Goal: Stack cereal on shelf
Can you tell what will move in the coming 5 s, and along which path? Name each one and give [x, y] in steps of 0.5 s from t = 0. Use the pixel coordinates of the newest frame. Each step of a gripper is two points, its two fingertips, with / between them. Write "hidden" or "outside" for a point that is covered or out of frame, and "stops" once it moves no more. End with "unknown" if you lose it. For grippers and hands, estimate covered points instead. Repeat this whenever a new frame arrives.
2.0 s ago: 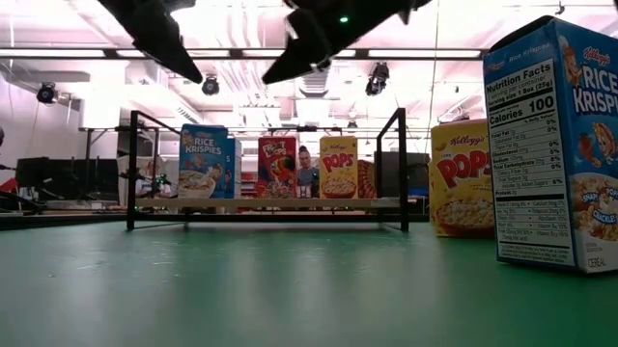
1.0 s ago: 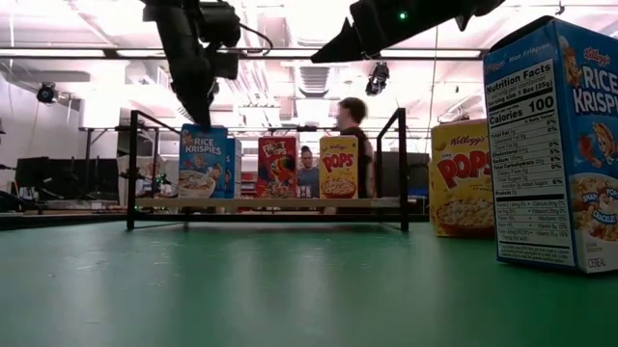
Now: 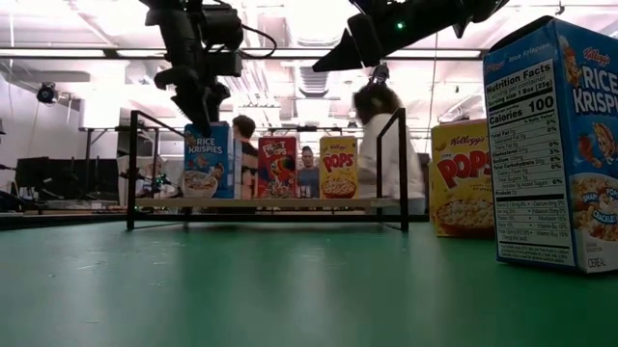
robot's left gripper: [214, 134]/[206, 133] [210, 133]/[202, 132] [210, 133]/[202, 131] [211, 135]/[203, 134] [211, 136]/[204, 135] [212, 135]/[205, 134] [211, 137]/[205, 136] [214, 136]/[206, 136] [208, 118]/[202, 115] [207, 74]/[203, 66] [204, 71]/[206, 63]
robot's right gripper: [312, 69]/[312, 69] [313, 69]/[313, 69] [313, 69]/[313, 69] [313, 69]/[313, 70] [313, 70]/[313, 70] [313, 70]/[313, 70] [313, 70]/[313, 70] [313, 70]/[313, 70] [313, 69]/[313, 69] [317, 80]/[318, 80] [341, 82]/[342, 83]

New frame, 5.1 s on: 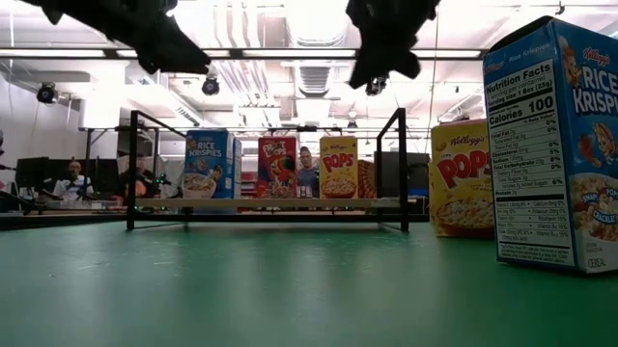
red Froot Loops box: hidden hidden hidden hidden hidden hidden [433, 64] [349, 59] [298, 114] [280, 155] [278, 157]
robot's right gripper: [352, 86]/[352, 86] [436, 113]/[436, 114] [445, 128]/[462, 131] [453, 148]/[473, 149] [455, 149]/[467, 149] [455, 112]/[466, 114] [418, 31]/[427, 38] [342, 18]/[349, 27] [286, 86]/[290, 91] [280, 119]/[282, 121] [276, 127]/[278, 130]

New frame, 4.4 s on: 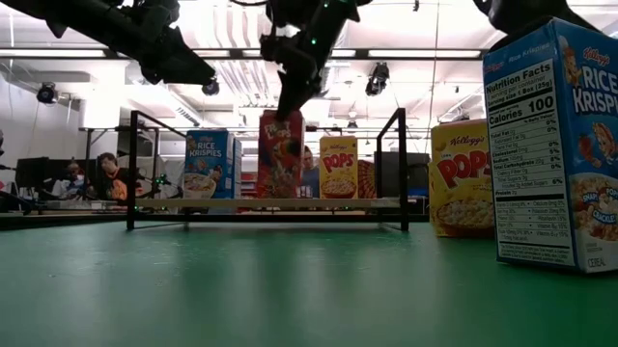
robot's right gripper: [281, 119]/[283, 121] [276, 125]/[277, 128] [273, 129]/[275, 132] [274, 129]/[275, 132] [273, 129]/[276, 132] [272, 129]/[276, 132] [272, 121]/[277, 126] [278, 91]/[283, 98] [305, 132]/[306, 132] [299, 138]/[300, 138] [302, 133]/[302, 133]

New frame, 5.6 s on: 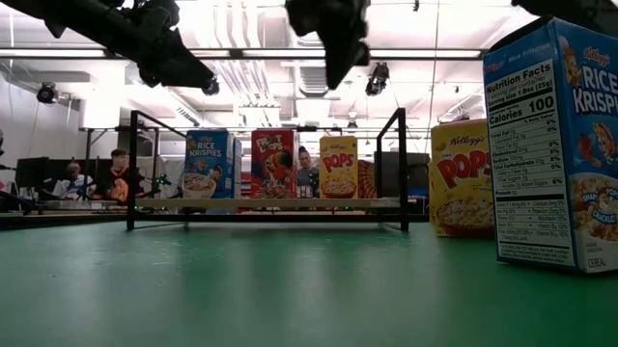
robot's right gripper: [334, 89]/[334, 89] [354, 60]/[354, 60] [393, 115]/[393, 115] [441, 141]/[445, 141] [442, 150]/[460, 150] [442, 157]/[459, 157] [439, 155]/[457, 156] [438, 166]/[454, 165] [427, 156]/[445, 156] [429, 168]/[445, 167] [432, 168]/[443, 167]

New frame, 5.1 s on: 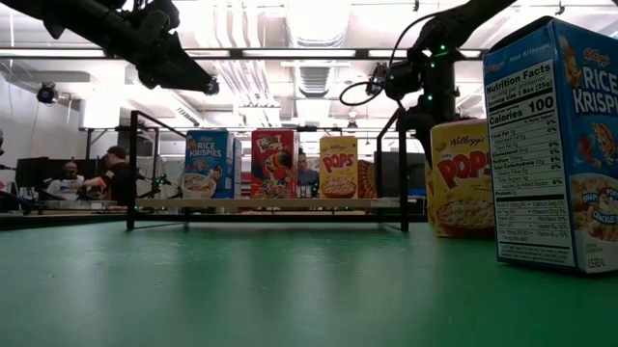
yellow Corn Pops box: [449, 191] [434, 161] [411, 122] [377, 107] [357, 134] [343, 153] [339, 160] [329, 163] stops
robot's right gripper: [432, 168]/[443, 167] [425, 153]/[436, 153] [405, 97]/[414, 100] [353, 36]/[360, 43] [339, 88]/[343, 93] [339, 130]/[342, 130] [334, 130]/[337, 129] [333, 119]/[337, 119] [302, 106]/[303, 106] [307, 129]/[307, 129] [314, 127]/[314, 127]

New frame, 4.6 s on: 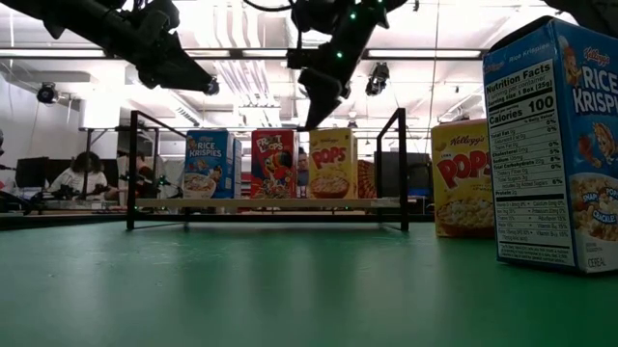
robot's left gripper: [206, 88]/[208, 81] [206, 88]/[208, 81] [205, 89]/[207, 82] [206, 89]/[207, 82] [206, 89]/[207, 82] [206, 89]/[207, 82] [206, 89]/[207, 82] [207, 77]/[203, 61] [200, 41]/[189, 17] [160, 73]/[152, 41] [46, 71]/[58, 42]
robot's right gripper: [309, 132]/[309, 132] [313, 125]/[313, 125] [345, 126]/[345, 126] [349, 135]/[349, 135] [316, 123]/[316, 123] [311, 135]/[311, 135] [311, 127]/[311, 127] [307, 95]/[307, 95] [302, 93]/[302, 93] [260, 86]/[260, 86] [267, 102]/[267, 102]

